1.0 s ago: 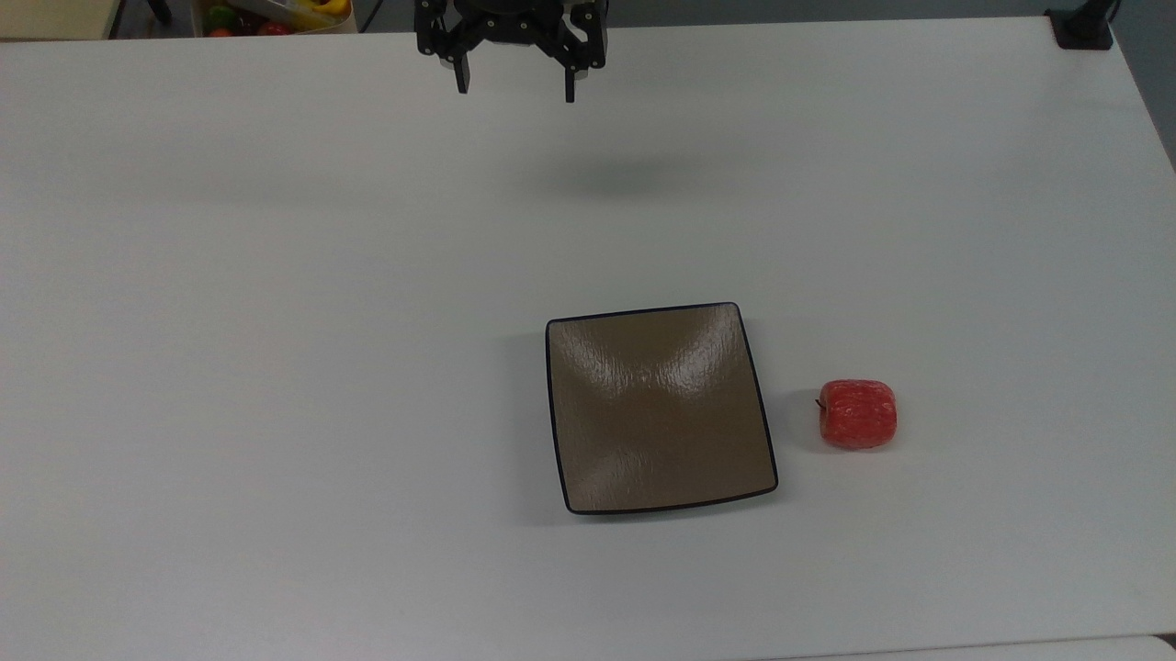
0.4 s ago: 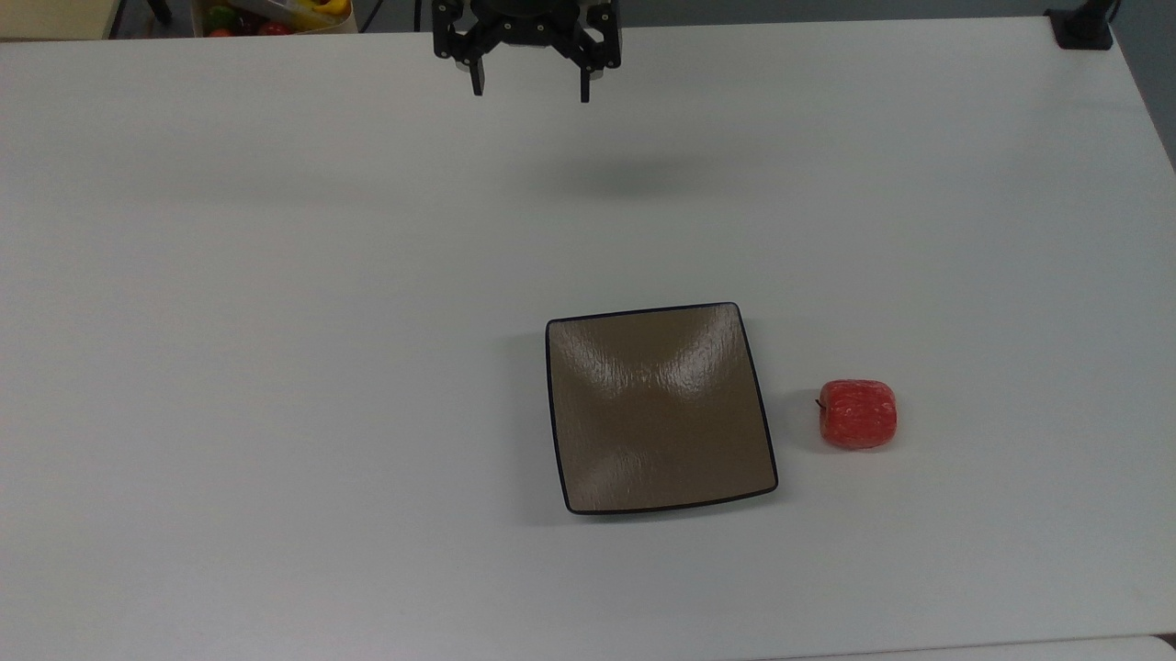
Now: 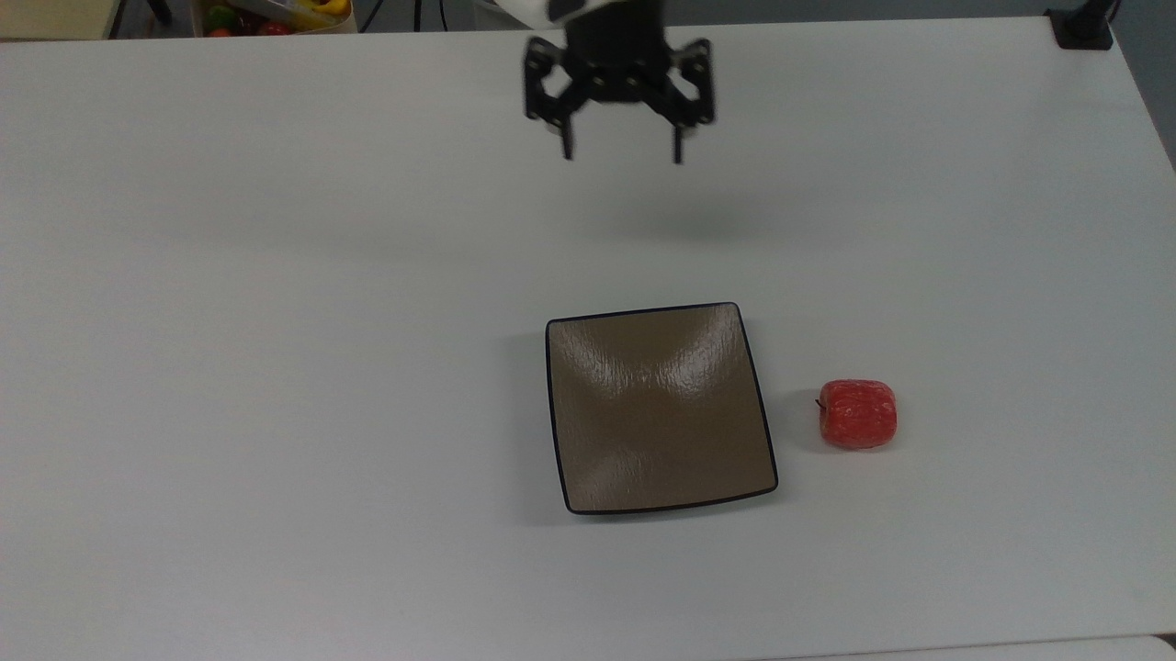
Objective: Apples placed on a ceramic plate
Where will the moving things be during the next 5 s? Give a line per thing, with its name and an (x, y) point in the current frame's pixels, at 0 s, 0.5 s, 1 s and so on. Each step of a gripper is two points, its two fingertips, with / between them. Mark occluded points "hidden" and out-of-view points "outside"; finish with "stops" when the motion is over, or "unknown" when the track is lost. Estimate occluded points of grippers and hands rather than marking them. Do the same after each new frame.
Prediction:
red apple: (858, 413) (858, 413) (858, 413) (858, 413) (857, 414) (853, 416) (855, 416) (860, 414) (797, 429) (722, 437) (646, 398)
gripper: (571, 150)/(669, 154) (742, 290)/(842, 298) (795, 352)/(889, 361) (805, 389)/(898, 395) (804, 397)/(893, 401) (809, 401)/(896, 404) (825, 410)/(887, 410) (843, 403)/(911, 403) (764, 413)/(838, 420) (698, 418)/(776, 430) (677, 403)/(765, 418)

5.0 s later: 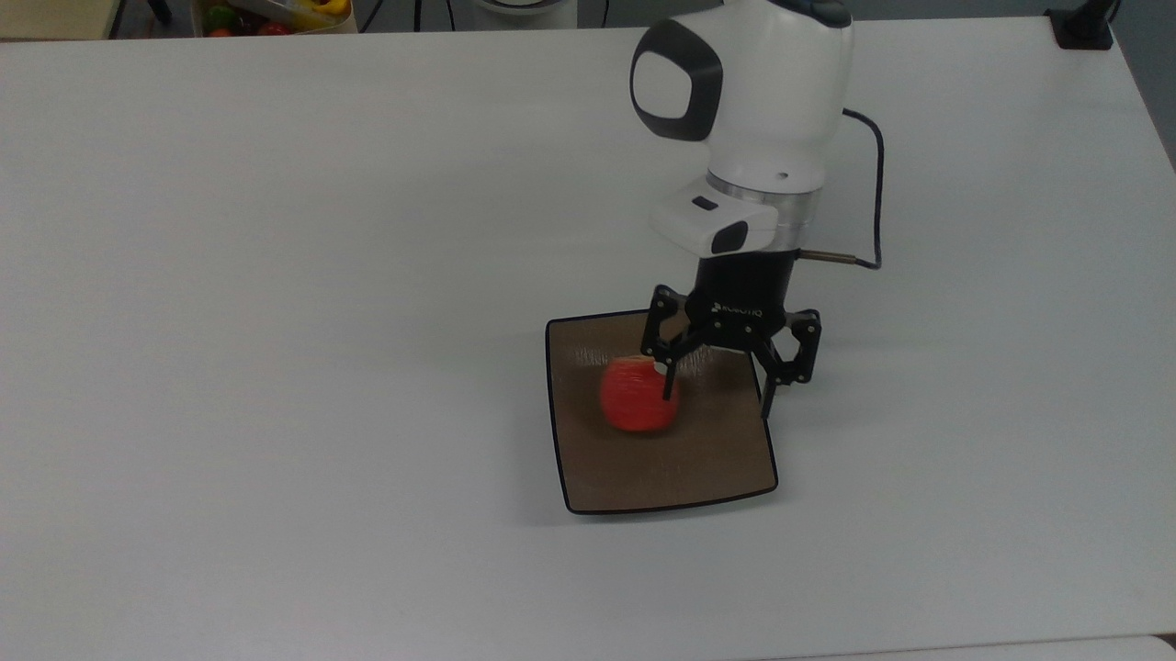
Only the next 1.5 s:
red apple: (639, 395) (667, 408) (644, 407) (645, 400)
gripper: (672, 398)/(761, 414) (600, 260)/(689, 275) (494, 119)/(588, 125) (483, 122)/(576, 127)

